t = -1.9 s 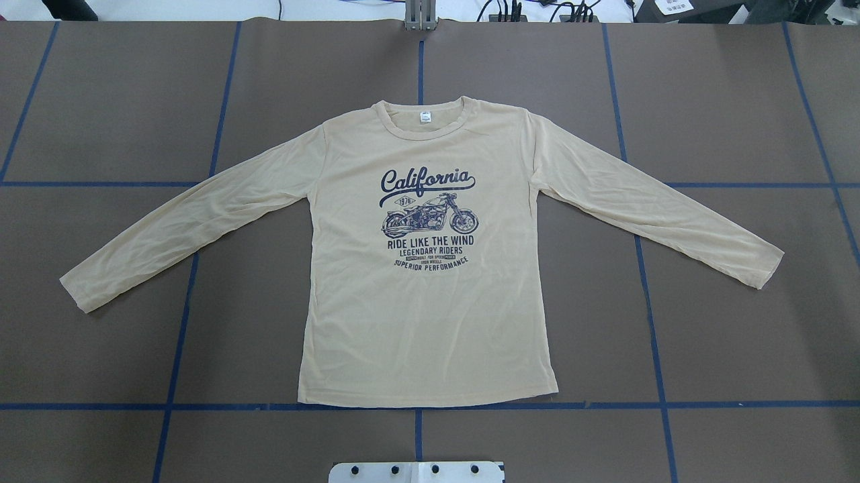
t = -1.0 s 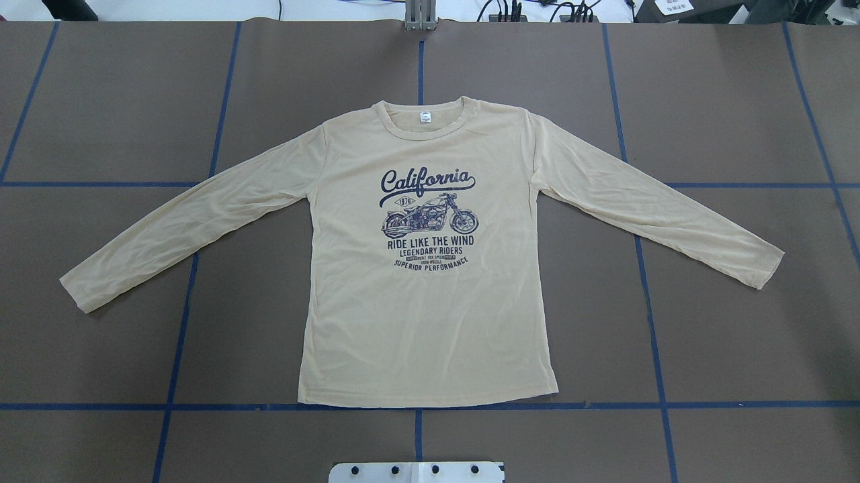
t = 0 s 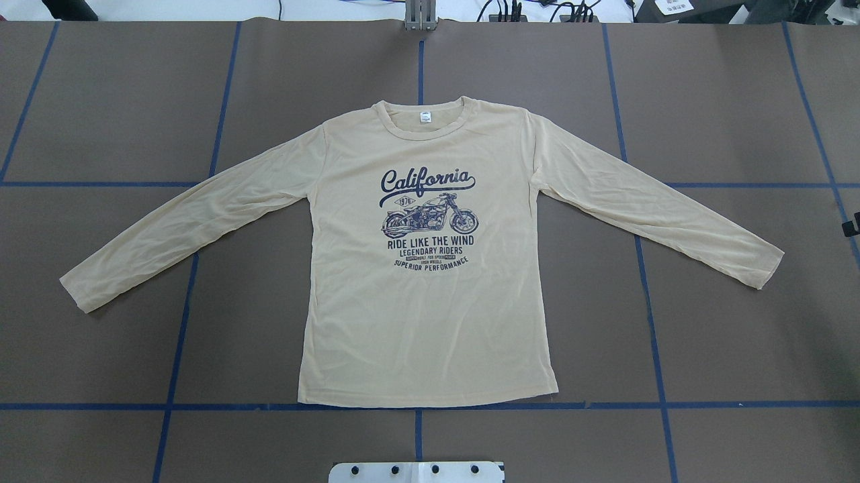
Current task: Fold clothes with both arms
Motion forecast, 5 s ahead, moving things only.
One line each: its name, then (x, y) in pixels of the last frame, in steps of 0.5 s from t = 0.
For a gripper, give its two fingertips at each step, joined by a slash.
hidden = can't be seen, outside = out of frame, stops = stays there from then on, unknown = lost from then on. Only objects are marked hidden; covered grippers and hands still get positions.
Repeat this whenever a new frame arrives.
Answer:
cream long-sleeve shirt: (423, 247) (423, 247) (423, 247) (423, 247) (423, 247) (423, 247) (423, 247) (423, 246) (423, 244) (408, 243) (398, 245)
robot's right gripper: (846, 232)/outside (797, 248)/(838, 247) (767, 246)/(798, 245) (765, 249)/(791, 247) (763, 253)/(785, 251) (771, 253)/(775, 252) (763, 239)/(764, 239) (756, 183)/(757, 183) (732, 140)/(732, 140) (622, 97)/(623, 97) (491, 90)/(491, 90)

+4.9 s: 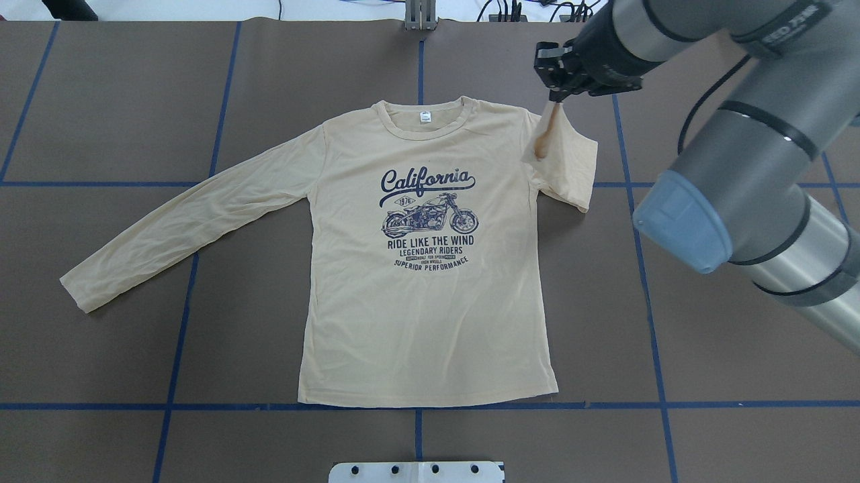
robot's left gripper: outside outside outside outside outside outside outside/(8, 221) (29, 237)/(66, 265) (61, 263)/(96, 293) (76, 285)/(101, 308) (82, 298)/(95, 310)
robot's right gripper: (507, 92)/(508, 92) (374, 75)/(374, 75) (294, 101)/(296, 102) (254, 86)/(285, 100) (271, 78)/(329, 102) (400, 111)/(461, 124) (570, 150)/(629, 147) (684, 181)/(736, 175) (705, 188)/(756, 182) stops

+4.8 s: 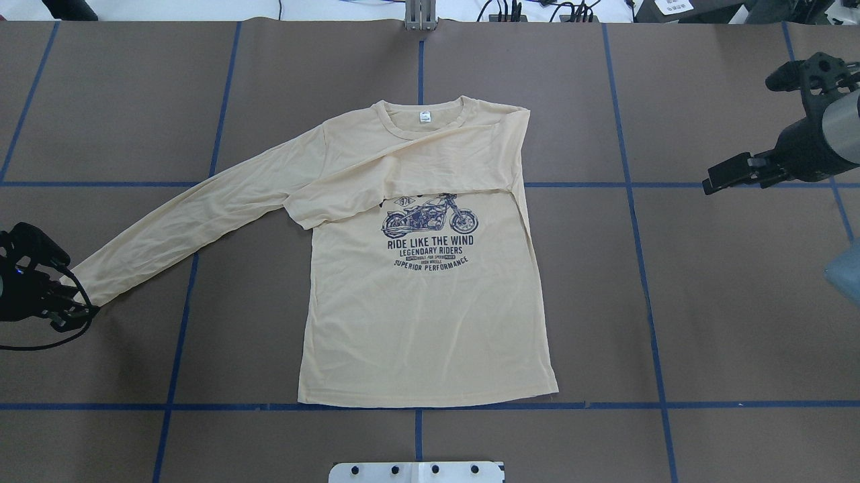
cream long-sleeve shirt: (390, 251) (392, 250) (394, 249) (402, 247) (411, 249) (419, 251) stops
robot's left gripper: (79, 293)/(98, 311) (87, 303)/(88, 304) (81, 253)/(81, 254) (179, 166)/(180, 167) (316, 135)/(317, 135) (445, 150)/(446, 150) (519, 178)/(521, 178) (523, 188)/(570, 182) (457, 207)/(511, 209) (336, 256)/(389, 265) (279, 321)/(332, 328)
robot's right gripper: (705, 189)/(757, 183) (705, 189)/(756, 183) (705, 188)/(756, 182) (703, 187)/(755, 181) (702, 185)/(754, 180) (702, 185)/(754, 180) (702, 185)/(754, 180) (701, 185)/(753, 179) (677, 184)/(730, 185) (602, 247)/(657, 254) (549, 323)/(603, 331)

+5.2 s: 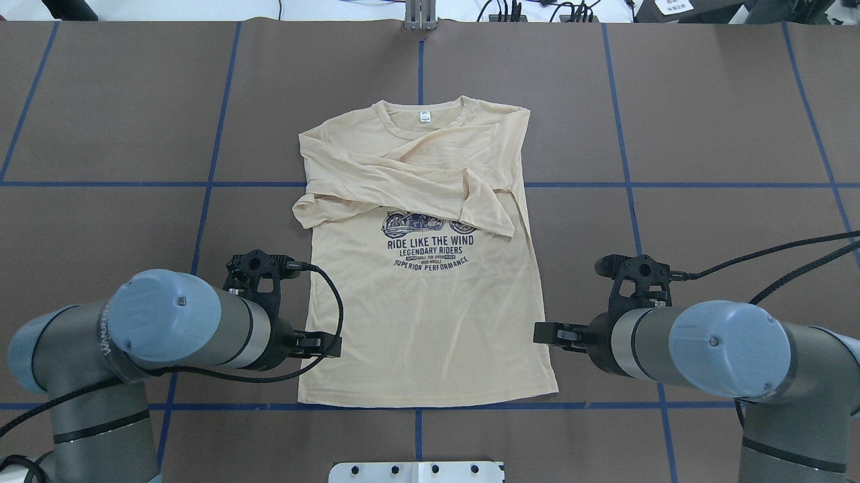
robot's left gripper: (280, 350)/(332, 352) (284, 384)/(331, 383) (297, 398)/(326, 398) (297, 399)/(321, 400) (301, 397)/(316, 398) (301, 395)/(310, 395) (304, 393)/(305, 393) stops
robot's right gripper: (542, 336)/(596, 345) (539, 340)/(593, 350) (538, 340)/(593, 350) (537, 343)/(592, 352) (537, 344)/(591, 353) (537, 345)/(591, 354) (535, 350)/(590, 359) (533, 369)/(583, 376) (537, 382)/(568, 385) (537, 386)/(567, 389) (530, 385)/(559, 388)

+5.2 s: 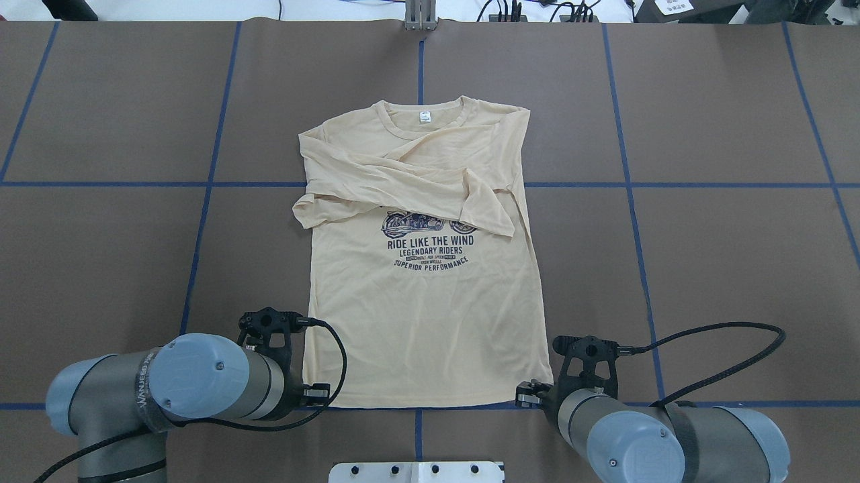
cream long-sleeve shirt: (422, 255) (422, 279) (423, 304) (418, 333) (410, 339) (409, 303) (409, 283) stops
robot's left gripper: (308, 398)/(309, 398) (308, 398)/(309, 398) (314, 411)/(314, 411) outside (292, 430)/(292, 430) (274, 274)/(275, 274) (273, 236)/(273, 236) (283, 226)/(284, 226) (283, 222)/(284, 222) (271, 220)/(302, 225) (248, 258)/(299, 267)
robot's right gripper: (530, 385)/(554, 388) (537, 382)/(538, 382) (543, 393)/(544, 393) (566, 469)/(568, 469) (547, 388)/(548, 388) (537, 266)/(539, 267) (514, 222)/(515, 223) (496, 207)/(498, 208) (500, 202)/(501, 202) (498, 183)/(520, 189) (526, 171)/(575, 182)

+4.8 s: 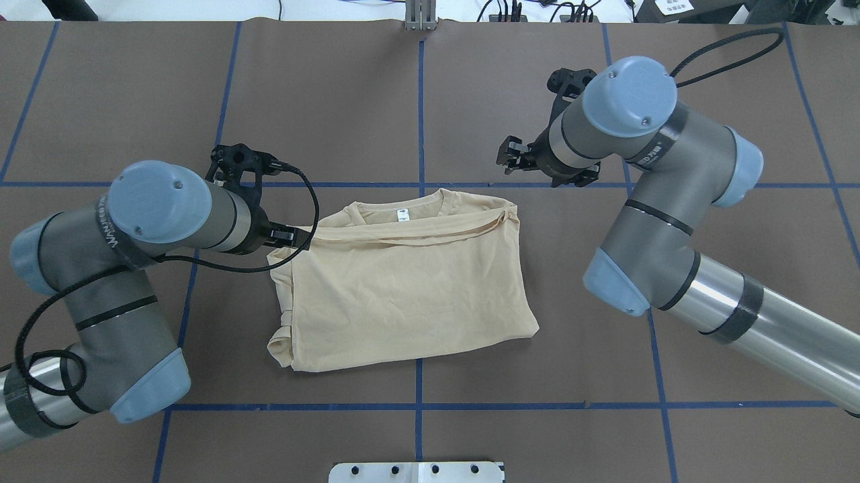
cream long-sleeve shirt: (403, 280) (403, 280) (403, 280) (403, 280) (403, 280) (392, 269) (366, 238) (348, 214) stops
robot's left gripper: (248, 238)/(298, 248) (263, 305)/(314, 313) (274, 343)/(320, 351) (288, 353)/(310, 357) (299, 354)/(300, 354) (270, 299)/(270, 299) (261, 176)/(261, 176) (277, 111)/(278, 111) (256, 111)/(289, 125) (242, 126)/(284, 144) (240, 127)/(282, 145)
robot's right gripper: (514, 170)/(557, 181) (531, 172)/(581, 182) (531, 172)/(581, 182) (531, 172)/(581, 182) (531, 172)/(581, 182) (529, 172)/(580, 182) (527, 172)/(578, 182) (526, 172)/(576, 182) (490, 174)/(540, 187) (421, 198)/(467, 211) (418, 222)/(446, 229)

